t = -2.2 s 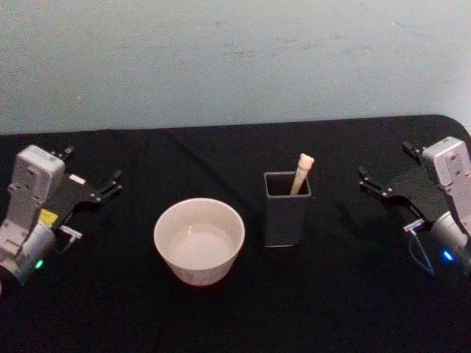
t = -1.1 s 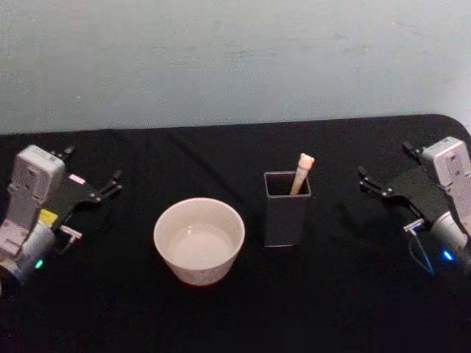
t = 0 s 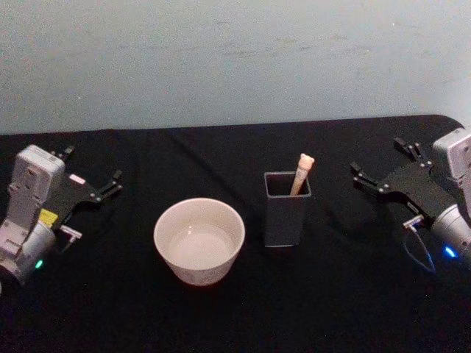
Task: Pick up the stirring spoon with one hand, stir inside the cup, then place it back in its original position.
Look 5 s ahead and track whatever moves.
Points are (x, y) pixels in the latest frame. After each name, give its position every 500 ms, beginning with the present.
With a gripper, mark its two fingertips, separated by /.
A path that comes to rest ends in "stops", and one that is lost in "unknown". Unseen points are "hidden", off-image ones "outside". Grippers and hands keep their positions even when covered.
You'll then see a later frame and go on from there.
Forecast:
spoon with bear-shaped handle: (294, 193) (294, 193) (294, 193) (294, 193) (294, 193) (294, 193) (294, 193) (294, 192) (294, 192) (293, 176) (292, 149)
robot's right gripper: (357, 167)/(398, 144) (337, 166)/(373, 144) (305, 177)/(333, 150) (290, 174)/(317, 148) (286, 172)/(312, 149) (284, 173)/(311, 151) (284, 173)/(310, 151) (289, 168)/(304, 155) (295, 164)/(301, 159) (289, 155)/(295, 149) (294, 115)/(300, 107)

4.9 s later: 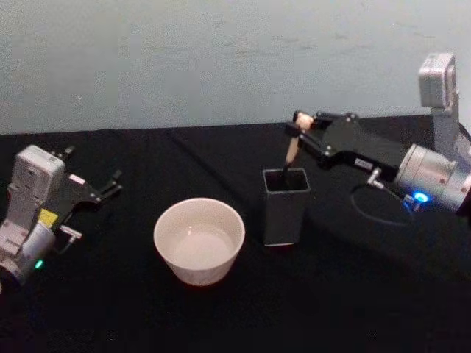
spoon with bear-shaped handle: (291, 156) (298, 120) (266, 108) (222, 139) (209, 175) (204, 197) (209, 202) (214, 201) (211, 201) (208, 200) (213, 200)
robot's right gripper: (291, 126)/(297, 118) (301, 87)/(308, 78) (266, 77)/(272, 67) (221, 108)/(226, 99) (202, 149)/(206, 139) (194, 173)/(198, 163) (196, 178)/(200, 168) (213, 179)/(217, 170) (201, 197)/(205, 187) (187, 185)/(191, 175) (205, 173)/(209, 163)

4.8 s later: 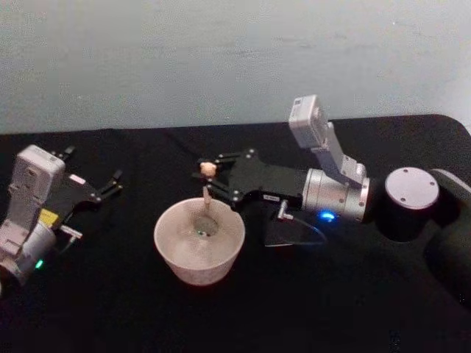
spoon with bear-shaped handle: (207, 200) (216, 202) (202, 212) (201, 204) (213, 199) (213, 215) (196, 215) (204, 200) (217, 200) (211, 220) (199, 218)
robot's right gripper: (197, 175)/(201, 165) (211, 178)/(216, 169) (195, 192)/(199, 182) (187, 179)/(191, 169) (206, 170)/(211, 161) (206, 187)/(210, 177) (183, 192)/(187, 182) (193, 173)/(198, 163) (208, 174)/(212, 164) (204, 194)/(208, 184) (181, 195)/(185, 185)

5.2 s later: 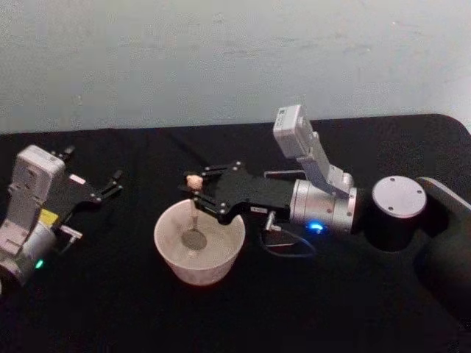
spoon with bear-shaped handle: (194, 214) (208, 204) (213, 181) (231, 140) (250, 137) (269, 133) (288, 130) (291, 142) (293, 158) (293, 175) (292, 187)
robot's right gripper: (183, 188)/(187, 178) (197, 178)/(202, 169) (205, 154)/(210, 144) (227, 111)/(233, 100) (271, 91)/(278, 81) (284, 101)/(291, 91) (287, 101)/(294, 91) (288, 111)/(294, 101) (289, 128)/(295, 118) (289, 149)/(295, 140) (287, 162)/(293, 153)

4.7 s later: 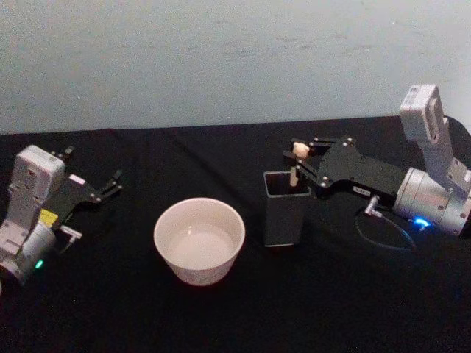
spoon with bear-shaped handle: (293, 182) (291, 190) (291, 192) (290, 193) (292, 193) stops
robot's right gripper: (288, 154)/(294, 145) (286, 164)/(292, 155) (286, 166)/(292, 158) (285, 167)/(293, 155) (277, 175)/(299, 147) (275, 161)/(303, 125) (312, 109)/(351, 83) (319, 155)/(356, 136) (316, 163)/(353, 144) stops

